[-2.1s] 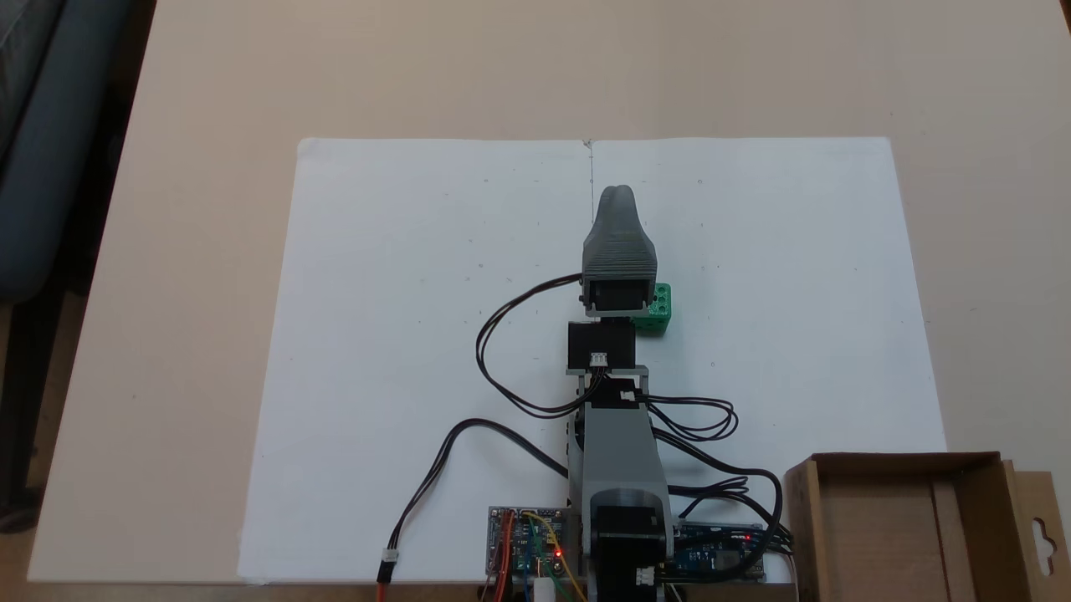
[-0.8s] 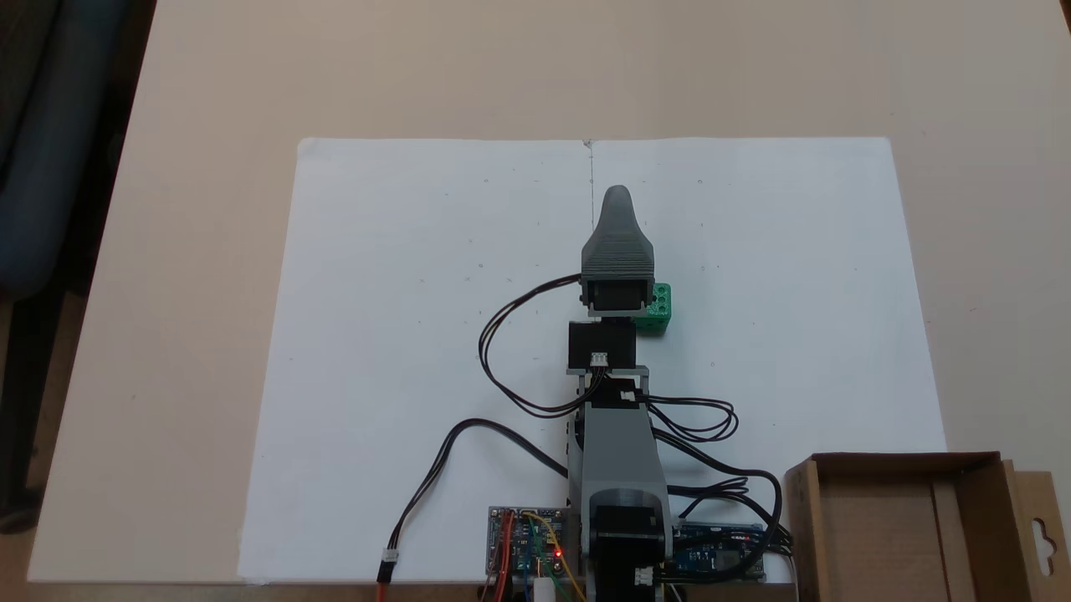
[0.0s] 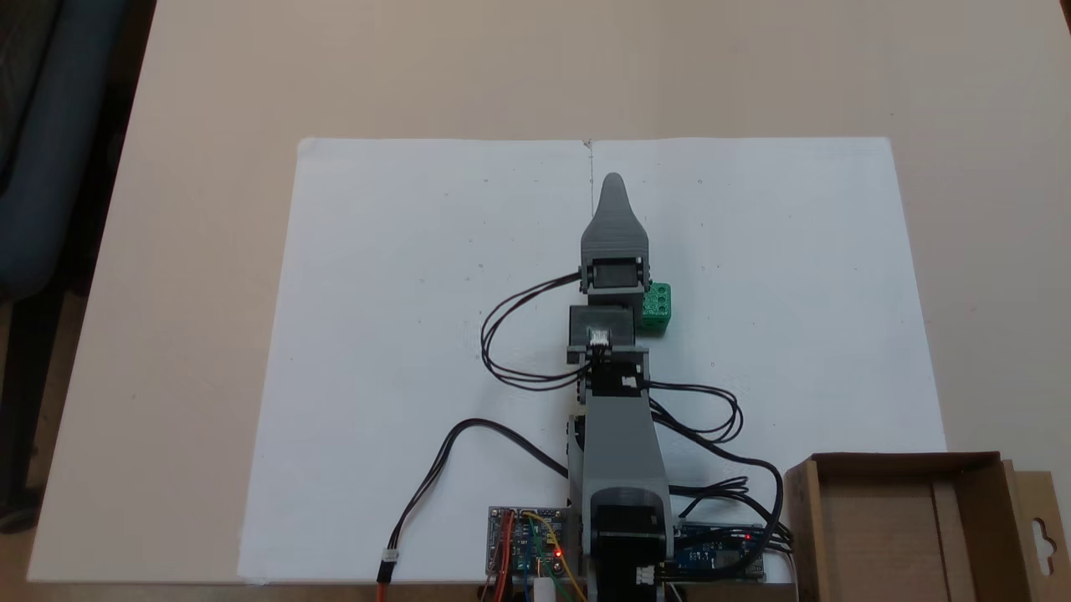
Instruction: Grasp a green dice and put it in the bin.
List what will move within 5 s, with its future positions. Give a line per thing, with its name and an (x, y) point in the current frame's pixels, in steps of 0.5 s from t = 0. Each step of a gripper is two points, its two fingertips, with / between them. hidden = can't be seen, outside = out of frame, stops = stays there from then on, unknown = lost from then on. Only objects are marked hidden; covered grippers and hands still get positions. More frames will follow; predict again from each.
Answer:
gripper: (607, 166)/(605, 190) (609, 90)/(607, 142) (595, 159)/(597, 223) (602, 181)/(604, 247) (634, 173)/(633, 239) (661, 191)/(654, 256) (670, 228)/(668, 292) (662, 223)/(663, 287) (647, 221)/(649, 284) (657, 218)/(650, 277) (643, 229)/(640, 285)

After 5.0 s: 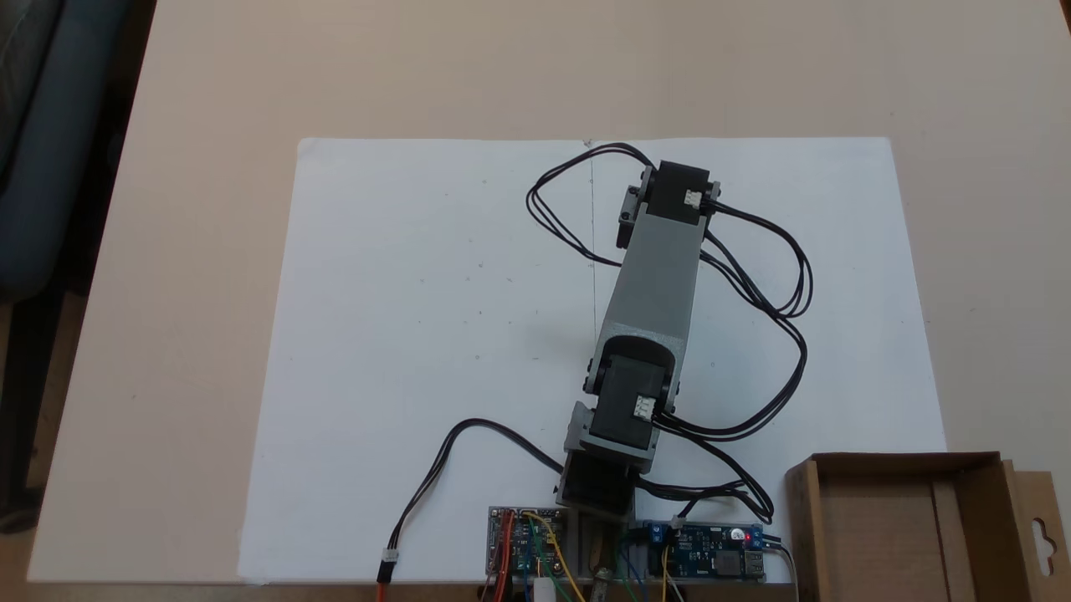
gripper: (643, 229)/(640, 285) (635, 222)/(633, 278) (633, 233)/(631, 292) (642, 235)/(638, 293) (650, 240)/(643, 298) (639, 234)/(637, 292) (638, 231)/(639, 288) (643, 230)/(643, 287) (643, 237)/(643, 291) (645, 244)/(645, 295) (644, 270)/(644, 298)

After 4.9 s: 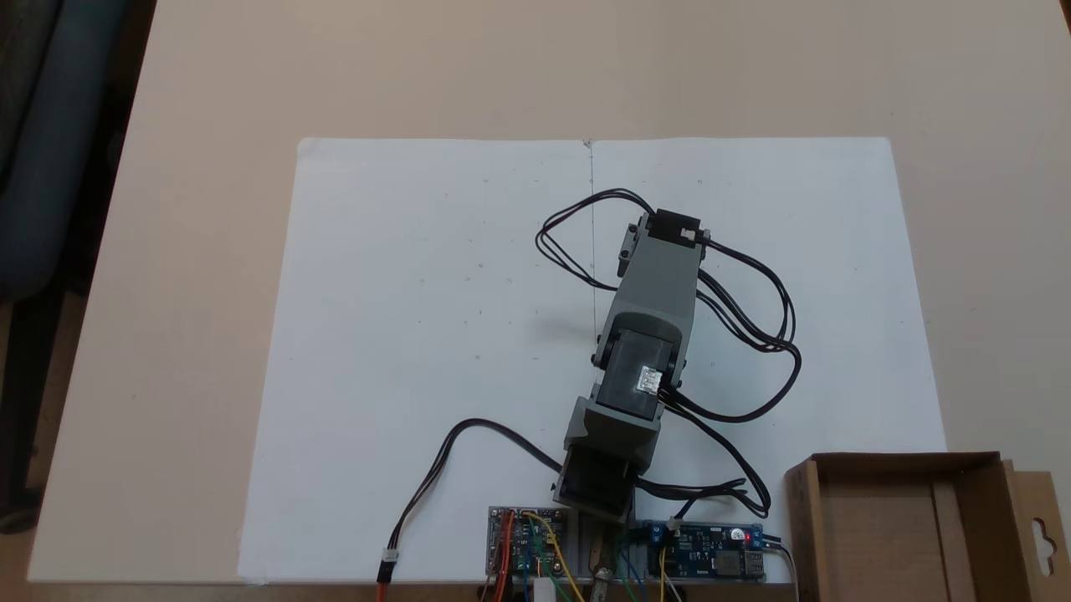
gripper: (644, 268)/(644, 297) (645, 265)/(644, 293) (698, 208)/(687, 237) (936, 288)/(901, 309) (1039, 490)/(991, 493) (1048, 503)/(961, 505) (1007, 270)/(929, 303) (741, 43)/(716, 111) (649, 38)/(638, 106) (622, 76)/(613, 132) (605, 171)/(600, 217)

